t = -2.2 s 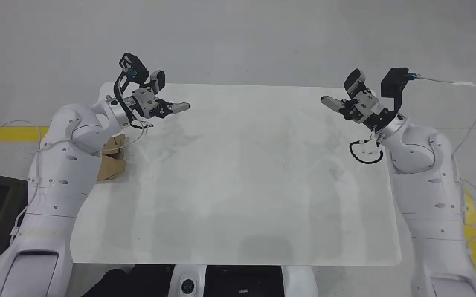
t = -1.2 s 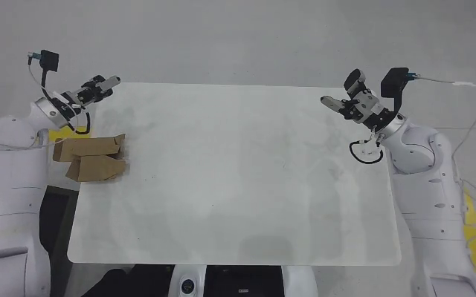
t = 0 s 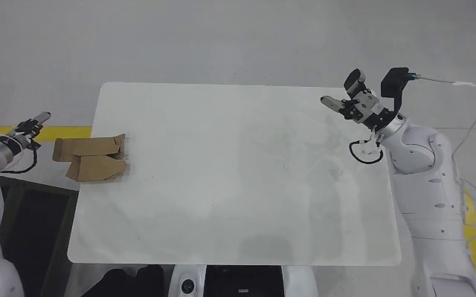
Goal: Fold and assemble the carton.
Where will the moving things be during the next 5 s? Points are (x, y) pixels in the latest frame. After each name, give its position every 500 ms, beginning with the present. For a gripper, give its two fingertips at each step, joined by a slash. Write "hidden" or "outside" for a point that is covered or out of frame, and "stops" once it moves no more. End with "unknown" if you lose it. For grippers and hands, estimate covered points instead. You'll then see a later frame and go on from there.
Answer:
brown cardboard carton: (93, 157) (93, 157) (99, 151) (110, 136) (136, 117) (178, 109) (212, 128) (220, 144) (227, 159) (231, 170) (231, 174)
robot's left gripper: (32, 140)/(48, 111) (52, 157)/(61, 128) (65, 150)/(67, 135) (70, 122)/(70, 122) (96, 93)/(96, 93) (147, 77)/(147, 77) (191, 89)/(191, 89) (207, 108)/(207, 108) (219, 119)/(219, 119) (224, 130)/(224, 130) (225, 135)/(225, 135)
robot's right gripper: (321, 101)/(346, 73) (321, 101)/(346, 73) (321, 100)/(346, 73) (321, 100)/(346, 73) (321, 101)/(346, 73) (321, 100)/(346, 73) (321, 101)/(346, 73) (288, 132)/(294, 107) (253, 157)/(245, 139) (241, 171)/(233, 154) (234, 167)/(234, 166)

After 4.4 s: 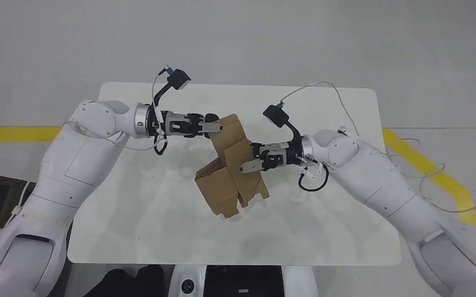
brown cardboard carton: (231, 169) (231, 175) (235, 171) (239, 150) (242, 130) (240, 130) (238, 131) (238, 149) (242, 170) (246, 171) (248, 162)
robot's left gripper: (222, 127)/(222, 128) (225, 134)/(225, 134) (214, 114)/(209, 122) (206, 130)/(207, 142) (221, 142)/(223, 155) (227, 150)/(230, 153) (227, 147)/(227, 147) (214, 164)/(214, 164) (221, 185)/(221, 185) (224, 191)/(224, 191) (222, 187)/(223, 187)
robot's right gripper: (244, 170)/(235, 151) (234, 166)/(234, 166) (238, 161)/(238, 160) (254, 131)/(254, 131) (250, 122)/(250, 122) (250, 118)/(250, 118) (252, 119)/(249, 117) (276, 134)/(271, 132) (282, 164)/(273, 161) (270, 167)/(265, 164) (265, 164)/(265, 164)

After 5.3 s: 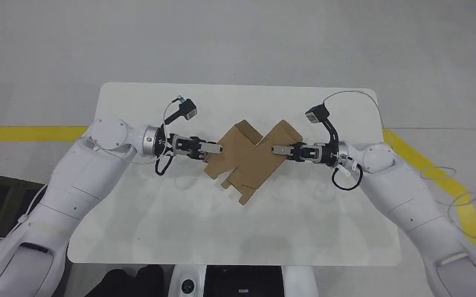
brown cardboard carton: (250, 157) (250, 150) (250, 142) (250, 138) (247, 140) (246, 140) (248, 139) (248, 139) (245, 140) (238, 147) (232, 153)
robot's left gripper: (218, 153)/(220, 149) (216, 148)/(221, 135) (213, 140)/(209, 119) (216, 136)/(216, 115) (214, 137)/(215, 116) (217, 136)/(219, 122) (218, 138)/(222, 127) (221, 138)/(224, 133) (223, 136)/(223, 136) (221, 133)/(221, 133) (223, 156)/(223, 156)
robot's right gripper: (271, 149)/(271, 149) (270, 132)/(270, 132) (269, 133)/(269, 133) (268, 133)/(268, 133) (265, 135)/(265, 135) (266, 135)/(266, 135) (266, 134)/(266, 134) (266, 134)/(266, 134) (266, 134)/(266, 134) (289, 141)/(285, 129) (266, 152)/(258, 133)

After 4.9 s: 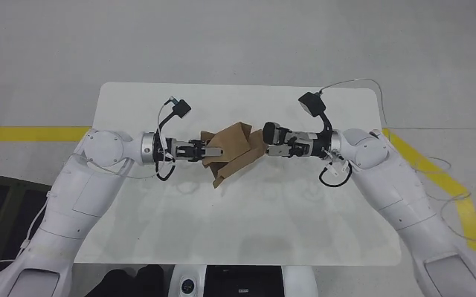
brown cardboard carton: (232, 152) (234, 157) (234, 161) (235, 161) (236, 160) (239, 158) (243, 156) (245, 151) (237, 152) (231, 154) (233, 158)
robot's left gripper: (223, 151)/(223, 151) (223, 158)/(223, 158) (224, 161)/(224, 161) (225, 162)/(225, 162) (224, 163)/(224, 163) (224, 164)/(224, 164) (220, 158)/(223, 163) (216, 157)/(209, 154) (223, 157)/(218, 157) (224, 155)/(225, 162) (218, 149)/(220, 155)
robot's right gripper: (270, 153)/(261, 132) (254, 150)/(250, 142) (252, 153)/(250, 146) (245, 155)/(243, 150) (240, 153)/(239, 152) (235, 155)/(234, 155) (237, 151)/(237, 151) (239, 145)/(239, 145) (229, 146)/(229, 146) (222, 147)/(222, 147) (234, 142)/(234, 142)

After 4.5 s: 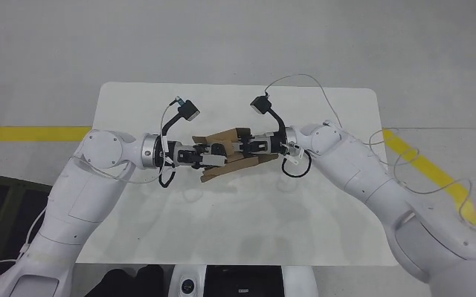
brown cardboard carton: (231, 154) (233, 158) (235, 163) (238, 157) (240, 148) (242, 139) (240, 128) (230, 123) (228, 120) (240, 133) (248, 145)
robot's left gripper: (224, 155)/(225, 162) (218, 149)/(220, 155) (212, 143)/(217, 150) (215, 145)/(218, 152) (212, 139)/(215, 144) (217, 146)/(220, 152) (223, 155)/(224, 159) (222, 153)/(223, 159) (219, 150)/(220, 156) (209, 140)/(211, 145) (191, 128)/(205, 134)
robot's right gripper: (222, 147)/(222, 147) (234, 142)/(234, 142) (230, 158)/(230, 158) (224, 163)/(224, 162) (234, 148)/(234, 148) (237, 131)/(237, 131) (236, 121)/(236, 121) (223, 125)/(223, 125) (220, 127)/(220, 127) (236, 126)/(236, 126) (251, 146)/(251, 145)

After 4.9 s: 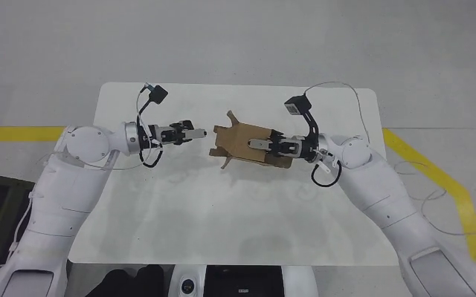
brown cardboard carton: (249, 144) (245, 148) (242, 152) (241, 152) (250, 140) (245, 144) (239, 147) (242, 152) (245, 162) (242, 167) (242, 160)
robot's left gripper: (193, 129)/(205, 133) (199, 136)/(216, 150) (206, 140)/(222, 155) (205, 137)/(221, 151) (201, 141)/(220, 160) (201, 137)/(219, 153) (203, 138)/(220, 154) (202, 138)/(219, 154) (190, 125)/(210, 133) (202, 133)/(220, 146) (205, 137)/(222, 152)
robot's right gripper: (248, 143)/(248, 142) (252, 150)/(252, 150) (241, 154)/(241, 154) (235, 155)/(235, 155) (251, 135)/(251, 135) (241, 145)/(241, 145) (231, 148)/(231, 148) (236, 148)/(236, 148) (238, 171)/(238, 171) (236, 165)/(236, 165) (236, 160)/(236, 160)

